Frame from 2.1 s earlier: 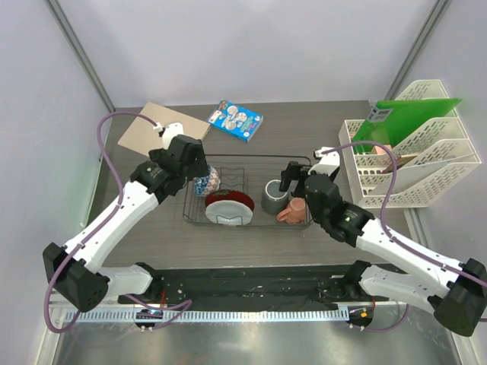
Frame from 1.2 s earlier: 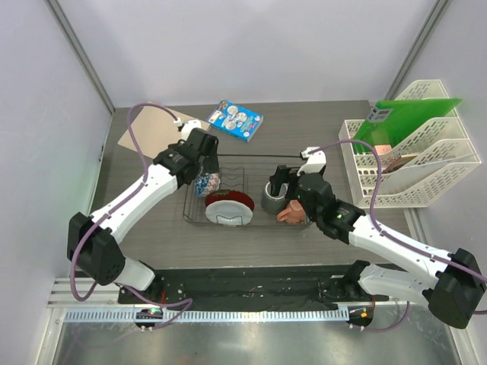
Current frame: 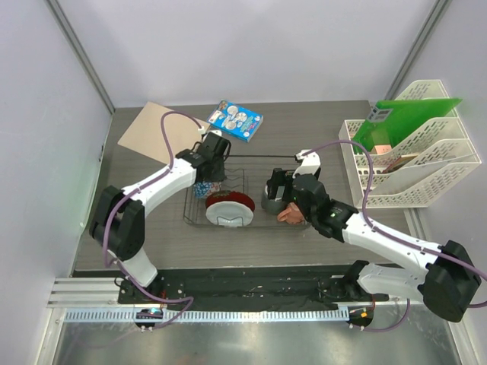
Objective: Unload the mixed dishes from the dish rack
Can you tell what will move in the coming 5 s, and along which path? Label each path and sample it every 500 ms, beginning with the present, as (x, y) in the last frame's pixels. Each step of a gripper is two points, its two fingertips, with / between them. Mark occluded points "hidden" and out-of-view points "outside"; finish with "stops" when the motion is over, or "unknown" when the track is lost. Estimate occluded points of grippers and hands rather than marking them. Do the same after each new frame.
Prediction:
blue patterned bowl: (207, 183) (207, 182) (207, 185) (205, 182) (202, 164) (200, 150) hidden (229, 168) (238, 173) (243, 178) (256, 166)
robot's left gripper: (217, 178)/(220, 178) (217, 177)/(219, 177) (216, 173)/(218, 173) (214, 178)/(215, 178) (210, 157)/(210, 157) (221, 136)/(222, 136) (228, 188)/(228, 189) (243, 198)/(243, 199) (250, 202)/(250, 203) (250, 204)/(250, 205) (242, 176)/(251, 200)
robot's right gripper: (268, 182)/(295, 180) (268, 182)/(294, 181) (268, 182)/(294, 181) (270, 182)/(296, 181) (271, 183)/(297, 182) (268, 154)/(297, 156) (279, 134)/(308, 137) (254, 153)/(279, 151) (245, 173)/(267, 167) (255, 179)/(263, 177) (263, 173)/(264, 173)

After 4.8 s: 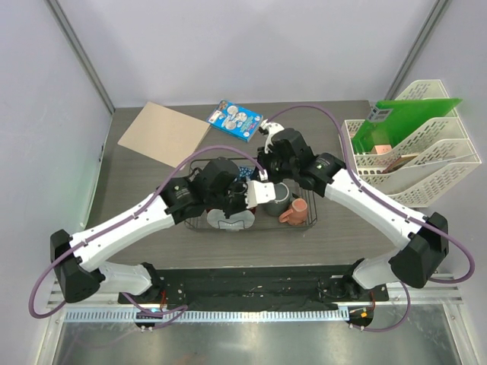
blue patterned bowl: (243, 178) (276, 148) (296, 129) (306, 125) (308, 129) stops
robot's left gripper: (250, 203)/(250, 204) (228, 150)/(251, 175) (210, 155)/(240, 166) (199, 169)/(228, 177) (198, 176)/(227, 183) (199, 176)/(228, 182) (205, 173)/(229, 184) (225, 192)/(232, 201) (235, 208)/(238, 216) (236, 210)/(238, 216) (237, 212)/(237, 214)
robot's right gripper: (255, 177)/(255, 177) (291, 150)/(292, 150) (321, 119)/(321, 119) (319, 136)/(320, 137) (320, 133)/(327, 138) (314, 130)/(328, 140) (268, 136)/(283, 139) (280, 169)/(294, 170) (281, 176)/(294, 176) stops

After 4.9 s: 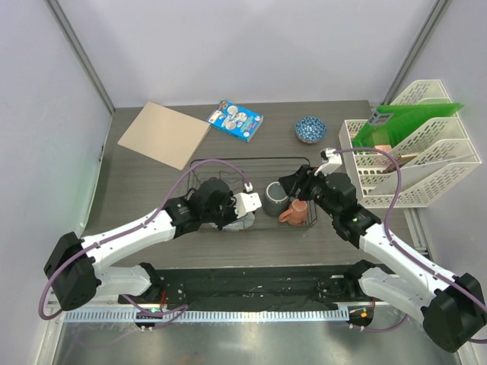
white plate: (231, 217) (231, 217) (231, 217) (231, 217) (231, 217) (232, 217) (231, 217) (229, 212) (230, 194) (208, 160) (173, 127)
pink mug: (294, 211) (294, 211) (294, 211) (294, 211) (294, 211) (295, 206) (296, 201) stops
robot's left gripper: (237, 213)/(238, 216) (238, 213)/(238, 213) (237, 191)/(242, 203) (235, 194)/(241, 212) (237, 203)/(241, 217) (238, 209)/(238, 211) (236, 207)/(236, 208) (233, 204)/(233, 205) (230, 190)/(230, 191) (213, 150)/(213, 150) (159, 125)/(160, 124)

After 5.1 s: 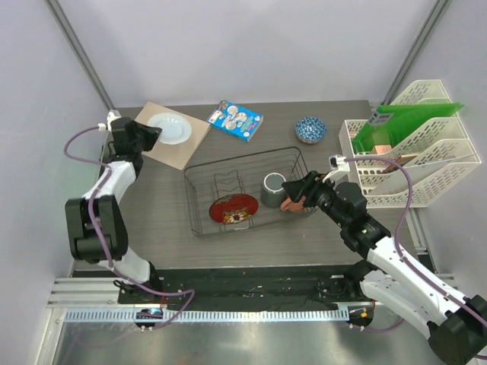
white plate: (169, 129) (173, 120) (181, 135) (180, 142) stops
robot's left gripper: (160, 130)/(160, 130) (164, 122)/(164, 122) (172, 136)/(172, 136) (164, 147)/(173, 138) (165, 121)/(187, 109) (229, 165)/(248, 187) (216, 173)/(233, 196) (214, 185)/(229, 208) (222, 193)/(232, 210) (226, 197)/(228, 200) (230, 200)/(230, 200)

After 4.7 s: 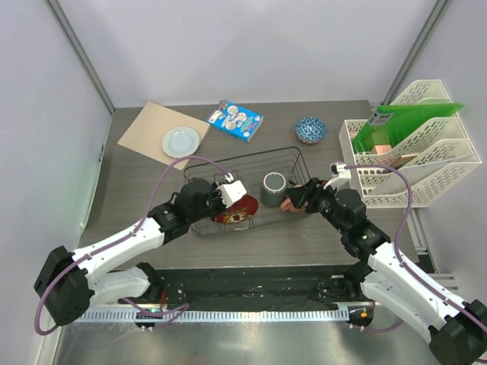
red floral plate: (234, 208) (233, 203) (229, 183) (209, 117) (198, 117) (187, 119) (184, 134) (183, 139) stops
robot's left gripper: (227, 197)/(230, 202) (229, 200)/(229, 200) (224, 185)/(224, 185) (192, 114)/(193, 114) (164, 110)/(165, 110) (177, 123)/(177, 123) (174, 138)/(174, 137) (164, 152)/(172, 141) (158, 137)/(170, 122) (199, 120)/(225, 111) (243, 153)/(271, 152)
robot's right gripper: (286, 190)/(298, 190) (287, 190)/(299, 190) (286, 190)/(298, 191) (286, 188)/(297, 189) (286, 188)/(297, 188) (284, 187)/(295, 188) (282, 187)/(294, 188) (282, 187)/(294, 188) (283, 187)/(295, 188) (290, 179)/(303, 181) (295, 177)/(310, 180)

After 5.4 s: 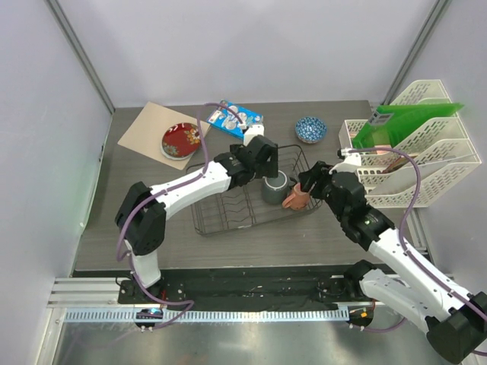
pink mug: (297, 197) (297, 197) (297, 197) (294, 195) (294, 194) (295, 194) (297, 195) (292, 190) (280, 172) (271, 162) (261, 160)
robot's left gripper: (246, 168)/(273, 169) (251, 179)/(278, 182) (249, 181)/(275, 184) (245, 177)/(272, 178) (244, 183)/(271, 183) (245, 184)/(271, 185) (244, 186)/(270, 186) (240, 182)/(267, 182) (225, 166)/(251, 163) (234, 176)/(249, 178) (239, 167)/(252, 176)
robot's right gripper: (300, 174)/(315, 177) (299, 184)/(314, 187) (297, 190)/(314, 193) (293, 187)/(310, 190) (287, 187)/(310, 190) (293, 186)/(309, 189) (297, 189)/(313, 191) (290, 182)/(305, 184) (282, 164)/(296, 167) (279, 156)/(284, 162) (269, 153)/(265, 162)

